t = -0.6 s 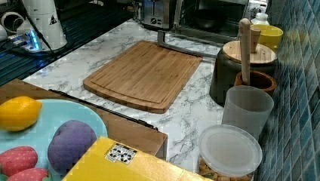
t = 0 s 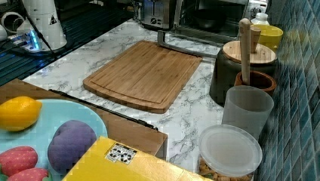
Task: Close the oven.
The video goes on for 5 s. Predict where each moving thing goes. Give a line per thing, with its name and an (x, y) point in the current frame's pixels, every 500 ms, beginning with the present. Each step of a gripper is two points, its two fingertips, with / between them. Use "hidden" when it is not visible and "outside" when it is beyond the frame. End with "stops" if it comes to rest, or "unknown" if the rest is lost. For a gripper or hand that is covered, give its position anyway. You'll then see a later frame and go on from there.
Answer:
robot gripper: outside outside (161, 26)/(176, 30) (164, 31)/(179, 34) (169, 39)/(183, 40) (174, 47)/(187, 46) (174, 48)/(185, 48) (173, 48)/(182, 48) (175, 46)/(182, 46) (177, 38)/(184, 38) (178, 34)/(186, 35)

